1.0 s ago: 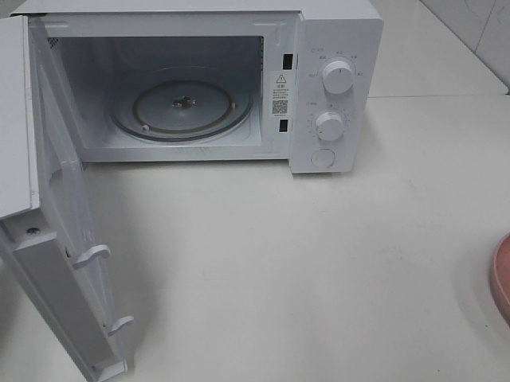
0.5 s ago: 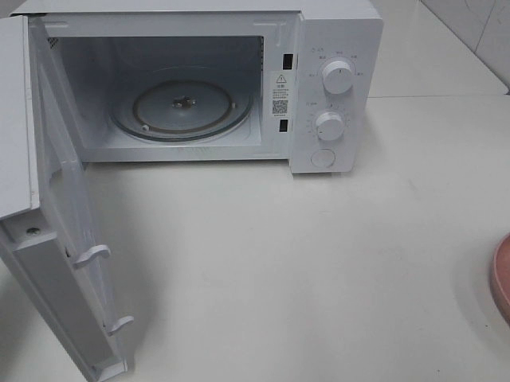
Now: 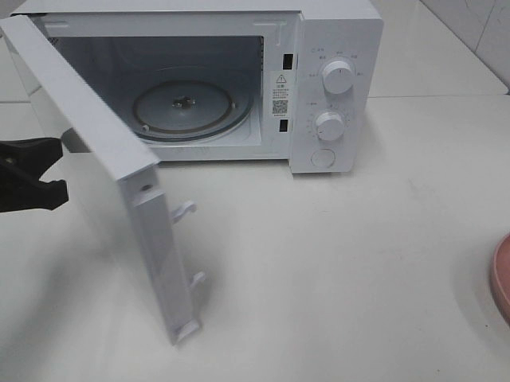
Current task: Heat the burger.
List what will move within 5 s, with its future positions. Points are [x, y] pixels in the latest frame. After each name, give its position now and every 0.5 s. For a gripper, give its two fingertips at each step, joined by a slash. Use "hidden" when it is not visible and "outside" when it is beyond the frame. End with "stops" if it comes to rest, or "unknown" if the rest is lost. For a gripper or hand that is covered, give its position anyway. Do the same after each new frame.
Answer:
white microwave door: [104, 172] [155, 126] [162, 109] [162, 99] stops
black robot gripper: [61, 149]/[67, 193] [131, 112]/[139, 153] [189, 92]/[202, 127] [237, 78]/[256, 107] [253, 78]/[274, 103] [259, 88]/[282, 106] [224, 140]/[248, 141] [133, 162]/[194, 174] [70, 171]/[159, 193] outside outside

